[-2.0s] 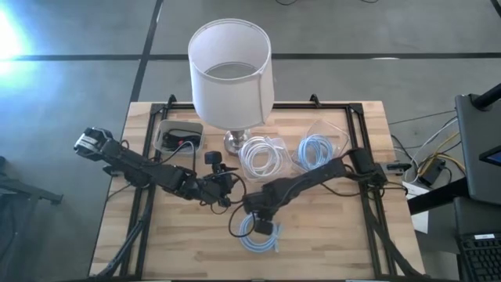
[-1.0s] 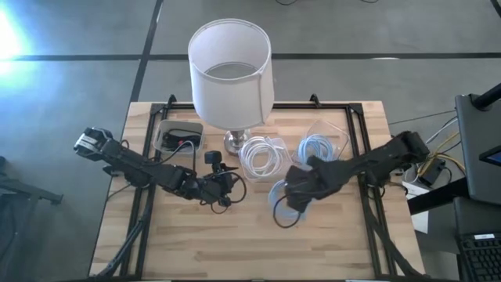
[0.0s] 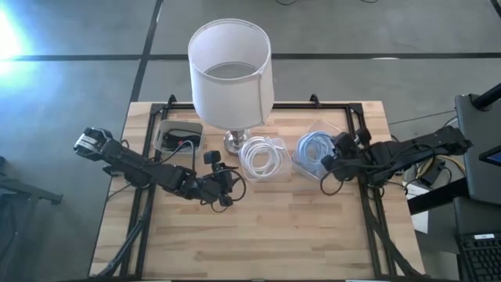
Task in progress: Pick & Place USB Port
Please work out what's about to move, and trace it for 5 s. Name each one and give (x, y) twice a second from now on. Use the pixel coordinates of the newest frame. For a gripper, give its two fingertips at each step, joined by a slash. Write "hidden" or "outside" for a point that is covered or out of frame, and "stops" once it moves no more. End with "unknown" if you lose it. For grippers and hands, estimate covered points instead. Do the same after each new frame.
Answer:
robot's left gripper: (238, 167)/(240, 176) (238, 167)/(240, 176) (238, 167)/(240, 175) (229, 162)/(232, 171) (215, 155)/(218, 164) (204, 162)/(204, 172) (193, 168)/(192, 178) (190, 163)/(190, 172) (194, 161)/(194, 170) stops
robot's right gripper: (332, 138)/(332, 138) (329, 143)/(330, 142) (325, 142)/(330, 138) (323, 136)/(327, 132) (304, 153)/(305, 149) (298, 171)/(298, 170) (304, 171)/(303, 170) (306, 164)/(306, 163) (307, 156)/(307, 155) (308, 156)/(308, 155) (311, 151)/(311, 150)

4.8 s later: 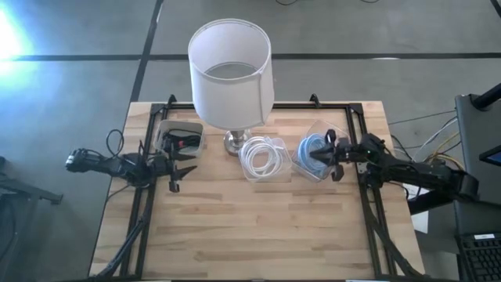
robot's right gripper: (309, 154)/(309, 154) (313, 146)/(313, 145) (316, 143)/(316, 142) (316, 144)/(316, 143) (316, 143)/(316, 142) (320, 139)/(320, 139) stops

